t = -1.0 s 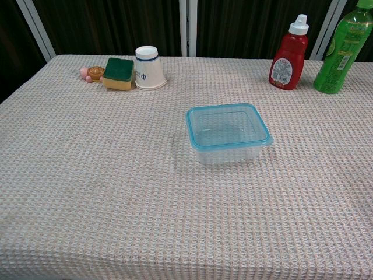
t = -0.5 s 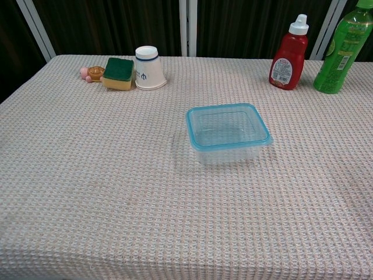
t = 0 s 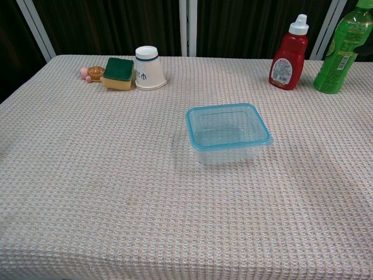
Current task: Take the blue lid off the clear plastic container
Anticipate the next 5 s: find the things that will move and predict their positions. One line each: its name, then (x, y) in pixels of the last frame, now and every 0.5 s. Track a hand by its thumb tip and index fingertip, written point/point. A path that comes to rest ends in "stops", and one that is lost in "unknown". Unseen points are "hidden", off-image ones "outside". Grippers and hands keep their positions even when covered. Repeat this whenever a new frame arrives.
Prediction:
blue plastic lid: (227, 126) (227, 126) (187, 126) (171, 128) (171, 128) (171, 128) (172, 127) (183, 126) (189, 126) stops
clear plastic container: (226, 135) (226, 135) (187, 134) (171, 136) (171, 136) (171, 136) (172, 135) (183, 134) (189, 135) stops
left robot hand: outside outside outside outside (130, 145)/(182, 90) (138, 148)/(186, 98) (144, 150)/(187, 104) (160, 150)/(192, 107) (168, 152)/(195, 108) (169, 154)/(196, 109) (170, 155)/(196, 110)
right robot hand: (372, 114)/(354, 51) (282, 128)/(254, 65) (228, 137)/(195, 74) (239, 136)/(208, 65) (303, 118)/(279, 34) (318, 120)/(295, 34) (296, 140)/(271, 68) (246, 152)/(227, 104) (220, 162)/(198, 123) (215, 159)/(195, 123) (212, 151)/(196, 114)

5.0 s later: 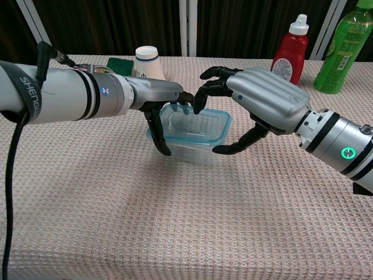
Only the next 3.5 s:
blue plastic lid: (190, 125) (191, 123) (196, 125) (201, 119) (208, 92) (259, 81) (269, 115) (267, 120)
clear plastic container: (189, 136) (190, 136) (195, 140) (196, 145) (192, 147) stops
left robot hand: (170, 155)/(196, 110) (171, 155)/(197, 110) (175, 160)/(201, 114) (172, 154)/(203, 100) (145, 131)/(178, 73) (89, 101)/(111, 41) (41, 105)/(56, 43) outside
right robot hand: (212, 150)/(196, 113) (211, 144)/(199, 109) (206, 141)/(200, 116) (204, 129)/(224, 127) (216, 101)/(242, 106) (264, 89)/(287, 90) (292, 131)/(266, 76) (342, 113)/(330, 62)

